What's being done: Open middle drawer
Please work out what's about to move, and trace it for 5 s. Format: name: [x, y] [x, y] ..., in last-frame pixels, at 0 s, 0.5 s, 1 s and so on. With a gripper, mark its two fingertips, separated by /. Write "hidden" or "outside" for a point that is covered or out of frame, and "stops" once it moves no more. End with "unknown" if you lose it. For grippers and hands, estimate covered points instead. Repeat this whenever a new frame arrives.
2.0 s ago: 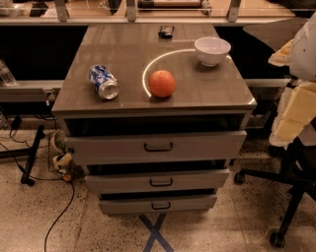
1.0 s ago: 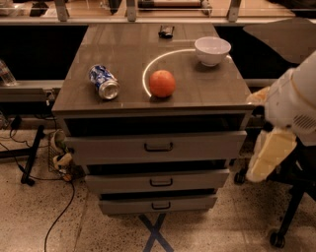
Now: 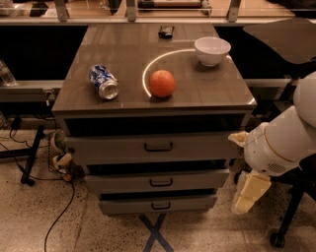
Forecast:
gray drawer with black handle: [157, 177] [157, 177] [157, 177] [157, 177] [157, 177] [157, 177] [157, 177] [157, 178] [157, 181] [157, 183] [158, 184]
robot gripper: [230, 137]/[238, 211] [216, 146]/[219, 211] [195, 161]/[191, 218] [189, 171]/[184, 223] [188, 171]/[183, 222] [186, 168]/[181, 217] [186, 165]/[182, 211] [186, 165]/[182, 202] [185, 172]/[183, 188] [186, 174]/[184, 189] [186, 177]/[185, 190]

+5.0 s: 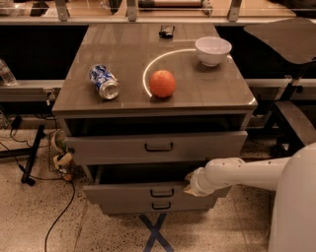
gray drawer with black handle: [158, 184] [158, 189] [159, 190] [159, 196] [159, 198] [159, 198] [159, 198] [159, 198] [159, 202] [160, 206] [160, 210]
robot gripper: [186, 177]/[185, 190] [187, 188]/[186, 200] [187, 190]/[186, 201] [186, 194]/[187, 236] [185, 195]/[188, 250] [183, 193]/[183, 223] [182, 190]/[181, 196] [182, 191]/[181, 197] [184, 201]/[183, 207] [186, 211]/[186, 217] [189, 218]/[188, 224]

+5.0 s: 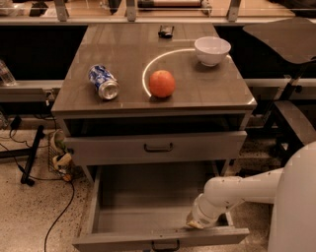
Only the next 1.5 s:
robot gripper: [189, 218]/[188, 224] [190, 224]/[190, 230] [190, 219]/[189, 224] [204, 202]/[203, 208]

